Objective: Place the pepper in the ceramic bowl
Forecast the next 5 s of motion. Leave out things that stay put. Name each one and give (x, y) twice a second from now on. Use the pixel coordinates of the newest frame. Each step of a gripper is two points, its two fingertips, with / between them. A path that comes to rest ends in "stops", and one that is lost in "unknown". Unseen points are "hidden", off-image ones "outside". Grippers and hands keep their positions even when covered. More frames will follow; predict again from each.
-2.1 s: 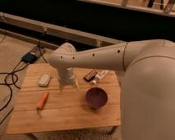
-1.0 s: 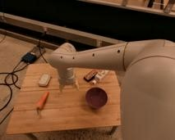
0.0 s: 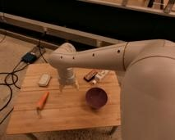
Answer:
robot's right gripper: (62, 92)/(79, 91) (62, 92)/(79, 91) (60, 94)/(77, 91) (50, 98)/(67, 94) (41, 103)/(58, 98) (35, 105)/(52, 101) (33, 106)/(49, 103) (33, 106)/(49, 103) (34, 107)/(49, 103) (38, 106)/(47, 104) (43, 103)/(45, 103)

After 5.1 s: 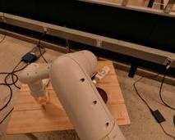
orange pepper: (43, 98) (44, 93) (53, 88) (65, 86) (77, 86) (86, 88) (93, 90) (96, 92) (97, 93) (97, 94) (97, 95)
robot's right gripper: (44, 102)/(45, 102) (46, 97)/(48, 96) (57, 91)/(58, 91) (69, 89)/(70, 89) (79, 90)/(80, 89) (88, 91)/(89, 91) (94, 94)/(95, 94) (97, 97)/(98, 97) (93, 98)/(102, 97) (88, 99)/(104, 97) (88, 98)/(104, 97)

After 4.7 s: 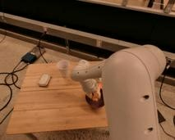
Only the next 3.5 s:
robot's right gripper: (88, 98)/(104, 97) (88, 98)/(104, 97) (85, 91)/(102, 91) (80, 86)/(97, 88) (71, 86)/(89, 87) stops

